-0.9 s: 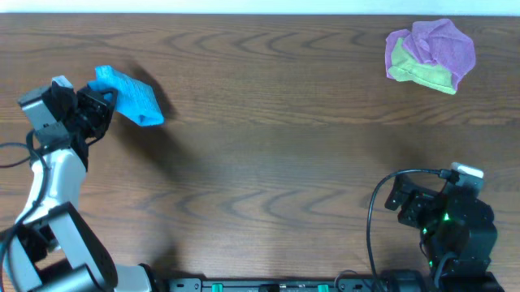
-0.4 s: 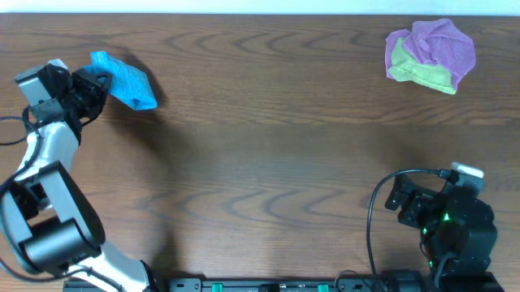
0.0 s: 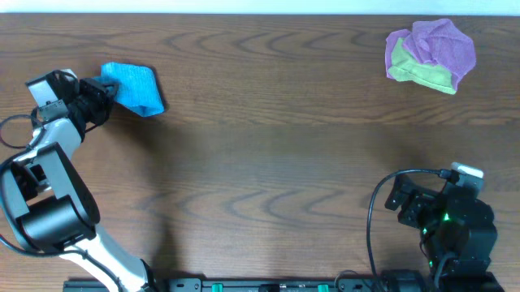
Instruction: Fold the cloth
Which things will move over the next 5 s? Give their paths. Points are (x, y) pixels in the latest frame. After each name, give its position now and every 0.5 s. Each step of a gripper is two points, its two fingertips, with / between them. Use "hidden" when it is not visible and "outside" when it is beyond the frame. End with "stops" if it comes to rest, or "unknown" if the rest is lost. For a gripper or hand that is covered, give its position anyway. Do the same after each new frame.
blue cloth: (132, 88) (123, 94) (122, 97) stops
robot's left gripper: (115, 88)/(115, 87) (104, 100)/(104, 99) (96, 112)/(99, 90) (78, 127)/(76, 97) (55, 110)/(65, 81) (67, 87)/(98, 70) (102, 94)/(143, 92) (139, 147)/(182, 156) (134, 200)/(176, 203) (129, 210)/(171, 210) (127, 209)/(168, 208)

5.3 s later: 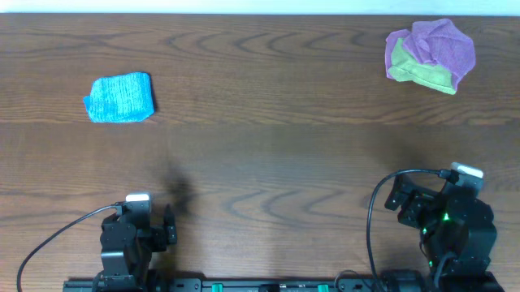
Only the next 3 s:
robot's right gripper: (399, 171)/(446, 186) (399, 172)/(446, 186) (378, 190)/(421, 198) (363, 200)/(405, 200) (357, 203)/(398, 197) stops

